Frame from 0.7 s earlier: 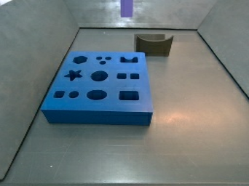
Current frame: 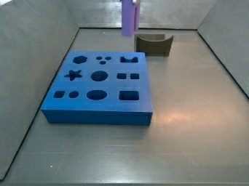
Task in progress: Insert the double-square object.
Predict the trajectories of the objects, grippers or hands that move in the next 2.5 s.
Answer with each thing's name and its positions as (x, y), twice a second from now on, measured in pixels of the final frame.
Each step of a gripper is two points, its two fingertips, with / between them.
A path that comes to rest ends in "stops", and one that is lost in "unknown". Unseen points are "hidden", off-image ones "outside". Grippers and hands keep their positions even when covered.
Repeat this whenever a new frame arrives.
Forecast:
purple double-square peg: (130, 9) (131, 26) (131, 39) (130, 50) (129, 59) (128, 64)
robot gripper: (135, 3)/(122, 1) (132, 26)/(120, 21) (127, 41)/(119, 35) (123, 51)/(120, 44) (121, 61)/(121, 53) (120, 65)/(120, 57)

